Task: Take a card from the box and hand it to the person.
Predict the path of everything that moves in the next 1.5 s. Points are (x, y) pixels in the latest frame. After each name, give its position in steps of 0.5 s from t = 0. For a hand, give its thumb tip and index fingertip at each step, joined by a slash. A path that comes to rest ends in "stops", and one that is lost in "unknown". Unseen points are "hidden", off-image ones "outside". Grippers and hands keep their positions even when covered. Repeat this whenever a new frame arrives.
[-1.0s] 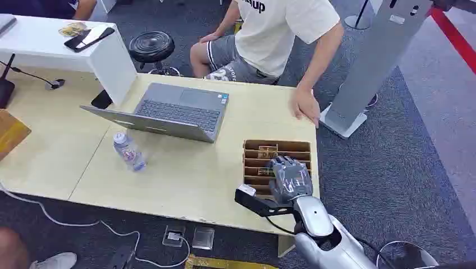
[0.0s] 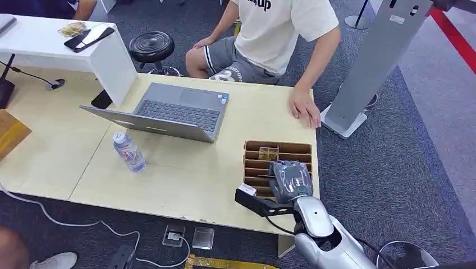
gold card in clear sleeve: (267, 176) (269, 137) (275, 110) (193, 57)
robot hand: (271, 181)/(271, 171) (281, 140)/(281, 134) (286, 115)/(287, 110) (282, 121)/(292, 96)
human hand on the right: (297, 117)/(310, 126) (287, 112)/(280, 122) (275, 104)/(260, 107) (198, 59)/(184, 61)

